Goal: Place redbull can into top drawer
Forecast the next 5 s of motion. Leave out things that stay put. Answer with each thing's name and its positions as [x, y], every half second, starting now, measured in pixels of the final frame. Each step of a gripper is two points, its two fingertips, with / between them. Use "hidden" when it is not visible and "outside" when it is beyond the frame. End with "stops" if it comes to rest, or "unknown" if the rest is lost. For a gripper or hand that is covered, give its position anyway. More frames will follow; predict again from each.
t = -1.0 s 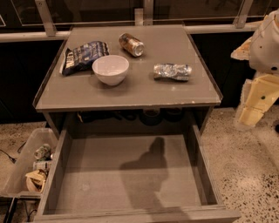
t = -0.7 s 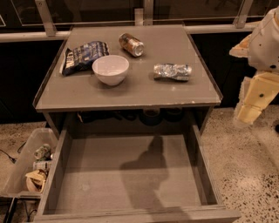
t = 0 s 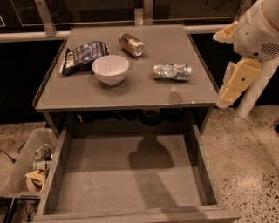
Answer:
robot gripper: [221, 106]/[214, 37] [211, 95]/[206, 30] [207, 91]/[203, 27] [197, 86]/[195, 28] [185, 84]/[185, 34] [180, 84]/[179, 40] [173, 87]/[171, 47] [169, 88]/[168, 55] [166, 83]/[164, 64] [165, 81]/[165, 65] [165, 80]/[164, 65]

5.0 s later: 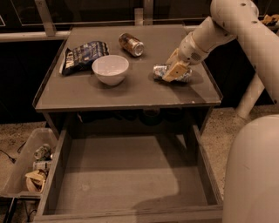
silver Red Bull can: [172, 73] [180, 74] [188, 74] [195, 82] [194, 109] [191, 131] [189, 139] [179, 146] [160, 164] [153, 172] [153, 172]
robot gripper: [165, 80]/[164, 65] [171, 81]/[172, 64] [178, 82]/[179, 62] [184, 91]/[185, 69] [183, 118]/[184, 96] [180, 140]/[181, 118] [179, 147]/[179, 127] [169, 154]/[170, 135] [153, 172]/[153, 152] [146, 180]/[146, 160] [146, 180]/[146, 160]

